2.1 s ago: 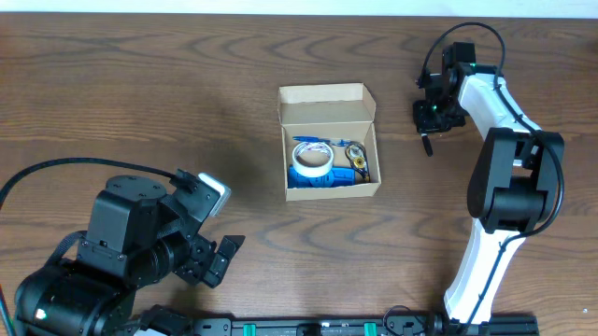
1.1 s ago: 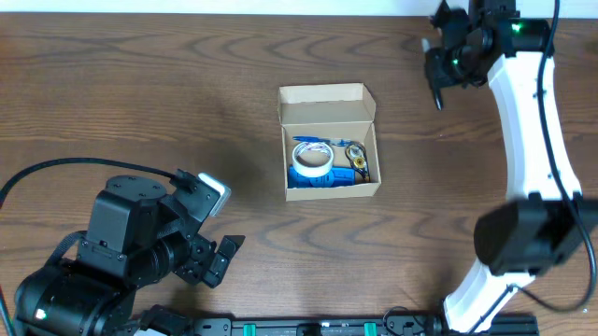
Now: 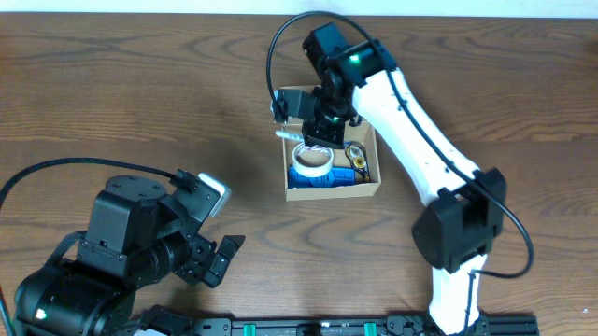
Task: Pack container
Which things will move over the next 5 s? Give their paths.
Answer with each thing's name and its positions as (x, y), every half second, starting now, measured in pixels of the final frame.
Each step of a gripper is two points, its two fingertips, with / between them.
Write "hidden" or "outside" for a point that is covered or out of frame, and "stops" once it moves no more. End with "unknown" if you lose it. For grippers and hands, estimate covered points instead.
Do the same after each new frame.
white marker with black cap: (309, 140) (318, 152) (320, 145) stops
robot's left gripper: (200, 202)/(245, 236) (200, 202)/(245, 235) (200, 202)/(245, 235) (203, 190)/(248, 224) (206, 171)/(252, 206) (206, 134)/(254, 156) (206, 98)/(237, 104) (238, 72)/(239, 72) (250, 89)/(250, 89) (265, 110)/(265, 110) (279, 107)/(279, 106)
robot's right gripper: (309, 143)/(309, 141) (317, 159)/(317, 157) (317, 168)/(322, 153) (329, 124)/(338, 111) (407, 89)/(407, 89) (414, 106)/(414, 106) (408, 113)/(408, 113) (410, 111)/(410, 111) (394, 105)/(394, 105) (377, 113)/(377, 113) (366, 109)/(366, 109)

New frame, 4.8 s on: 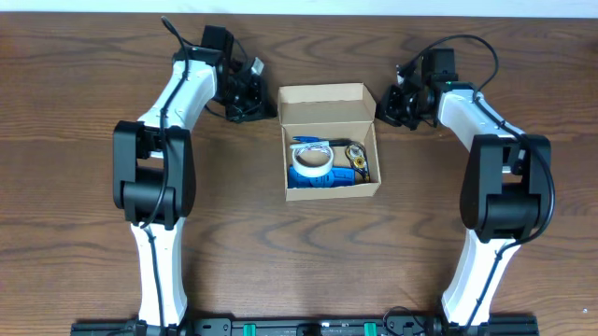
cardboard box with hinged lid: (329, 143) (329, 133) (329, 137) (330, 143) (331, 149) (329, 156) stops
robot's left gripper: (276, 112)/(276, 111) (280, 105)/(280, 105) (287, 96)/(287, 95) (290, 75)/(291, 75) (290, 96)/(291, 96) (292, 135)/(293, 135) (287, 137)/(288, 137) (294, 148)/(295, 149) (293, 174)/(293, 174) (292, 170)/(293, 171) (264, 161)/(265, 162)
robot's right gripper: (371, 112)/(371, 112) (361, 101)/(361, 101) (359, 90)/(359, 90) (359, 82)/(359, 82) (356, 90)/(356, 90) (349, 135)/(349, 135) (368, 141)/(368, 141) (363, 164)/(363, 164) (361, 180)/(361, 180) (361, 176)/(361, 176) (381, 145)/(381, 145)

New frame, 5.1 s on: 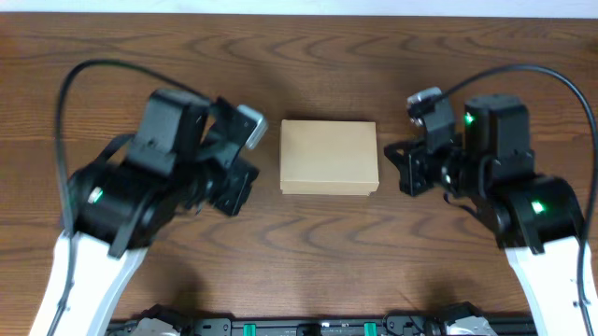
robot's left gripper: (256, 171)/(257, 171) (231, 244)/(232, 245) (210, 242)/(251, 274) (210, 242)/(251, 275) (173, 205)/(225, 228) (164, 202)/(213, 212) (173, 199)/(219, 207) stops
robot's right gripper: (388, 154)/(388, 154) (408, 221)/(408, 221) (388, 236)/(432, 224) (388, 236)/(432, 224) (388, 236)/(432, 225) (388, 236)/(432, 225) (388, 236)/(432, 225) (388, 236)/(432, 225) (388, 236)/(432, 225) (391, 234)/(436, 223) (382, 244)/(424, 225)

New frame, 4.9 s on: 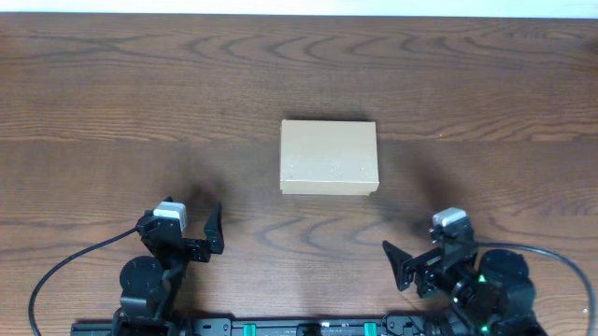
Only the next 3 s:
robot's right gripper: (385, 243)/(428, 224) (372, 241)/(412, 222) stops

